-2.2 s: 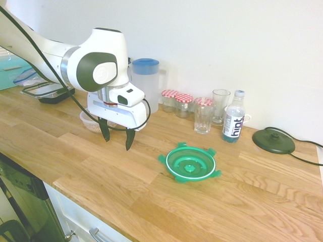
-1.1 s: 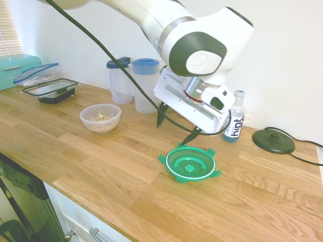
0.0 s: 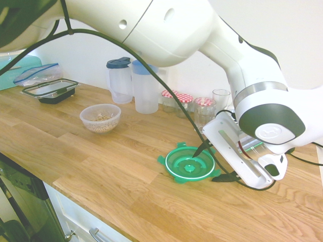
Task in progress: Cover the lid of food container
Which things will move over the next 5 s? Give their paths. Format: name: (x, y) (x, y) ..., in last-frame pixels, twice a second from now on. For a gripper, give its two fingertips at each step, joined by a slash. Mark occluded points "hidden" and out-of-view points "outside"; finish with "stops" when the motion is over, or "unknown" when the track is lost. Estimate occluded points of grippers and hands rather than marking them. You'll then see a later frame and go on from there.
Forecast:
green container lid: (189, 163) (190, 163) (189, 162) (185, 159) (181, 155) (172, 145) (141, 107) (120, 93) (122, 87) (111, 86) (102, 91)
gripper: (214, 180)/(196, 158) (206, 181)/(191, 159) (202, 177)/(189, 157) (198, 177)/(188, 162) (191, 173)/(189, 170) (189, 146)/(188, 145) (155, 87)/(154, 87) (122, 87)/(122, 87) (122, 70)/(122, 71) (104, 74)/(104, 75) (93, 78)/(93, 79)

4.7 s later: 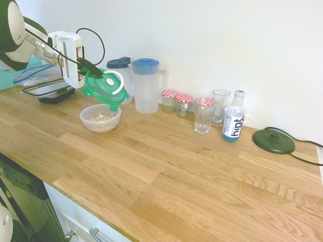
green container lid: (105, 87) (100, 93) (97, 98) (97, 99) (100, 100) (99, 103) (97, 105) (97, 107) (96, 109) stops
gripper: (100, 74)/(100, 75) (91, 80)/(91, 81) (90, 86)/(90, 87) (89, 88)/(90, 89) (93, 88)/(94, 88) (93, 91)/(93, 92) (91, 93)/(91, 93) (87, 93)/(88, 97) (78, 91)/(78, 103) (67, 83)/(64, 99) (83, 77)/(72, 86)

